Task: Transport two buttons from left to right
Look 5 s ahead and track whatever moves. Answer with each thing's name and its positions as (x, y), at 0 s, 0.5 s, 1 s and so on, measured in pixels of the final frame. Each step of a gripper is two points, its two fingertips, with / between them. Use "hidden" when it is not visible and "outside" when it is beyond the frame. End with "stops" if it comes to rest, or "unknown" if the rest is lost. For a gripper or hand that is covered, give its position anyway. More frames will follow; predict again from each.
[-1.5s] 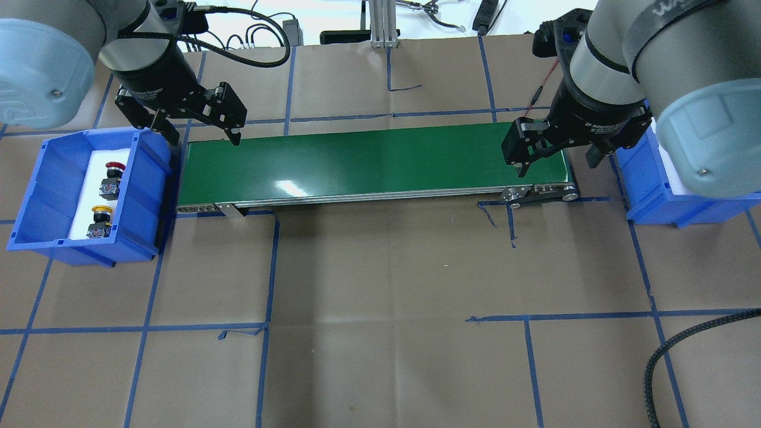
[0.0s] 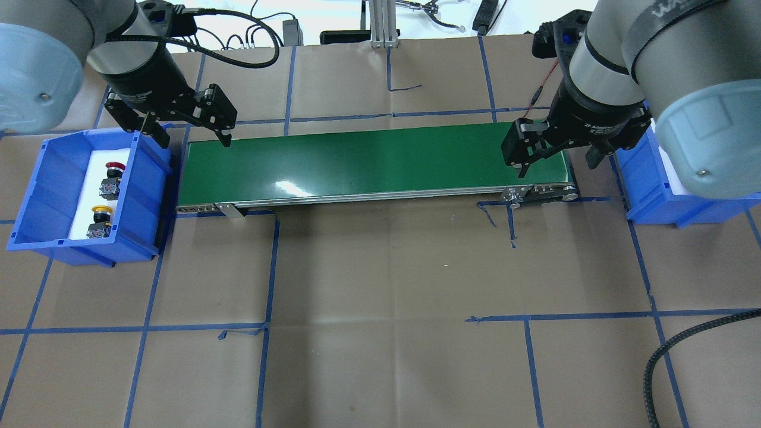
yellow-capped push button: (101, 221) (101, 221) (101, 221) (101, 221) (101, 221) (101, 221) (101, 221) (101, 221) (99, 221) (83, 210) (47, 172)
robot's left gripper: (164, 144)/(220, 141) (99, 148)/(153, 144) (16, 169)/(67, 166) (9, 180)/(54, 178) (33, 190)/(76, 189) (60, 204)/(101, 203) (77, 220)/(117, 219) (83, 227)/(122, 225) (93, 227)/(114, 227) (85, 217)/(102, 216) (45, 177)/(64, 176)

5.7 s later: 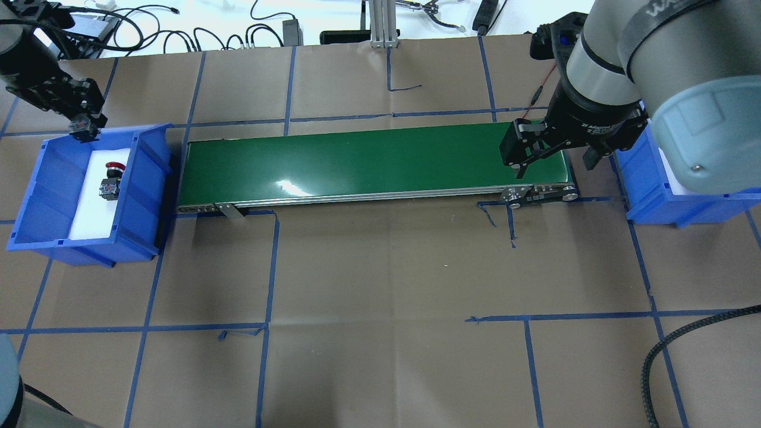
yellow-capped push button: (84, 121) (151, 119) (202, 137) (212, 146) (227, 159) (237, 163) (248, 162) (259, 161) (269, 160) (279, 160) (289, 160)
robot's left gripper: (85, 122)/(105, 123) (159, 121)/(178, 122) (202, 142)/(220, 143) (220, 158)/(237, 159) (222, 162)/(239, 163) (204, 148)/(242, 152) (176, 113)/(221, 117) (154, 91)/(202, 95) (100, 96)/(148, 98) (28, 119)/(74, 120) (30, 136)/(75, 137)

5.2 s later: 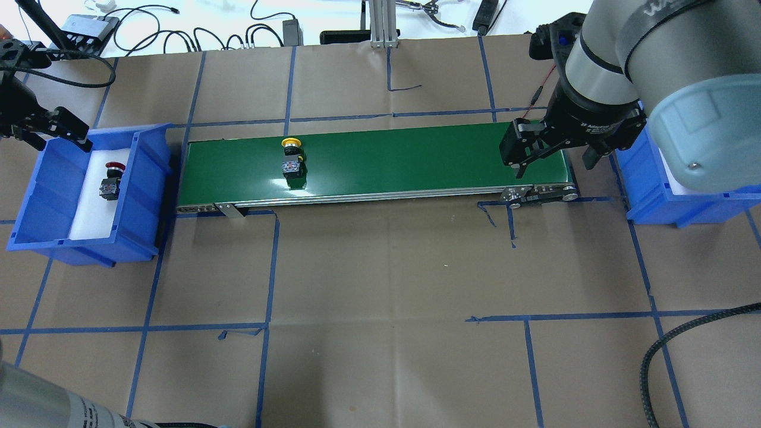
yellow-capped push button: (294, 159) (303, 158) (312, 157) (321, 157) (330, 156) (340, 155) (351, 154) (360, 153) (367, 153) (378, 153) (388, 152)
red-capped push button: (112, 181) (112, 181) (112, 181) (111, 180) (106, 175) (100, 170) (84, 157) (79, 143) (111, 140) (154, 145) (197, 150)
robot's left gripper: (43, 145)/(87, 146) (66, 160)/(106, 161) (86, 174)/(124, 176) (93, 177)/(130, 179) (102, 178)/(129, 179) (102, 170)/(118, 170) (70, 152)/(87, 152) (84, 138)/(103, 138) (165, 132)/(184, 131) (205, 144)/(224, 144) (199, 153)/(217, 154)

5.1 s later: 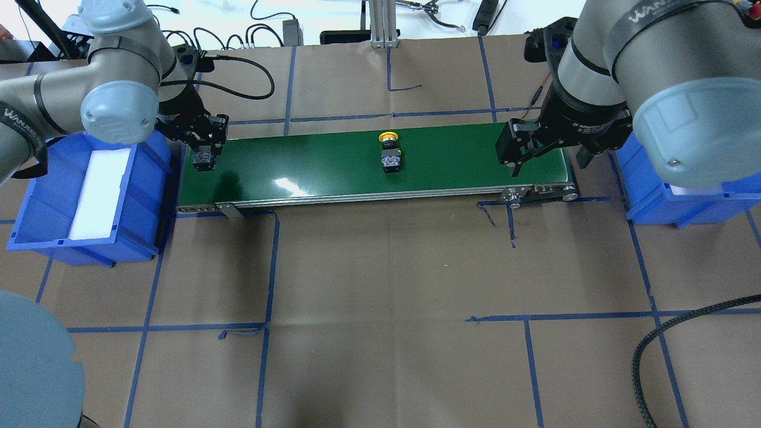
yellow-capped push button: (390, 152) (404, 151) (418, 150) (428, 149) (439, 148) (450, 147) (461, 147) (472, 146) (484, 146) (495, 145) (494, 142)
red-capped push button: (204, 151) (210, 158) (217, 164) (228, 164) (240, 164) (251, 164) (261, 163) (274, 163) (285, 163) (296, 162) (303, 161)
robot's left gripper: (199, 156)/(217, 157) (205, 164)/(222, 165) (197, 156)/(226, 157) (184, 139)/(228, 141) (182, 121)/(230, 123) (169, 128)/(224, 131) (173, 134)/(229, 136) (172, 137)/(229, 134) (175, 149)/(233, 146) (174, 143)/(232, 140) (174, 141)/(232, 138)
robot's right gripper: (512, 162)/(573, 155) (500, 138)/(556, 134) (494, 133)/(547, 130) (492, 131)/(545, 128) (490, 134)/(542, 132) (490, 130)/(541, 128) (486, 117)/(537, 115) (481, 133)/(528, 131) (476, 145)/(521, 145) (474, 150)/(516, 150) (488, 142)/(507, 142)

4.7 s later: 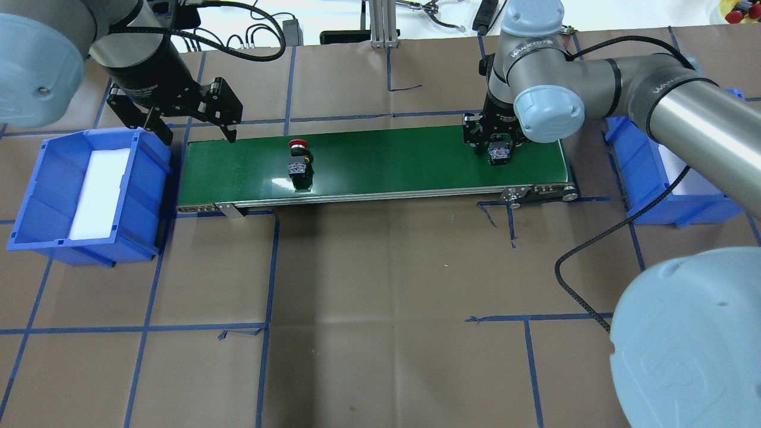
yellow-capped push button: (498, 145) (502, 136) (572, 94) (697, 98) (706, 136) (695, 167) (683, 180) stops
red-capped push button: (300, 162) (306, 160) (322, 159) (334, 158) (344, 157) (355, 156) (366, 155) (378, 154) (388, 153) (399, 153) (410, 152)
robot's right gripper: (476, 149)/(514, 149) (493, 135)/(512, 135) (554, 98)/(575, 98) (688, 99)/(711, 98) (709, 140)/(731, 141) (689, 171)/(708, 171) (675, 189)/(694, 190) (672, 183)/(704, 184) (692, 127)/(742, 124) (614, 56)/(665, 53) (497, 62)/(546, 64)

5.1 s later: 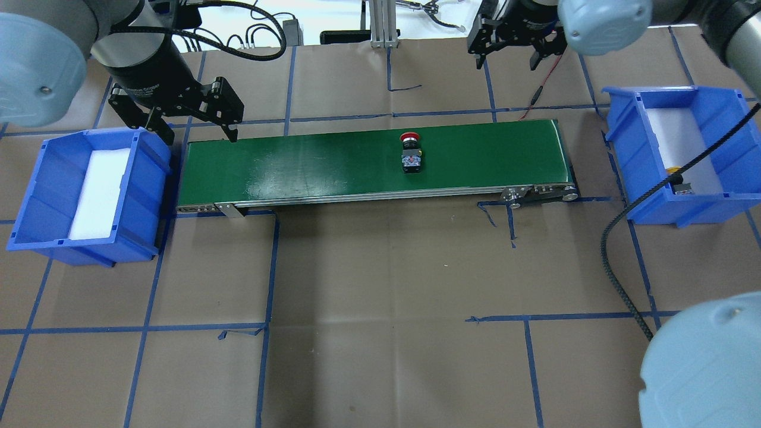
red-capped push button: (411, 152) (421, 152) (431, 151) (442, 150) (453, 149) (464, 149) (471, 148) (481, 148) (492, 143) (545, 113) (656, 76)
robot's right gripper: (484, 64)/(533, 65) (445, 75)/(493, 73) (458, 99)/(504, 100) (462, 119)/(506, 122) (460, 122)/(504, 127) (457, 127)/(500, 131) (449, 138)/(491, 143) (457, 149)/(496, 153) (482, 149)/(501, 149) (539, 102)/(561, 102) (646, 79)/(669, 79)

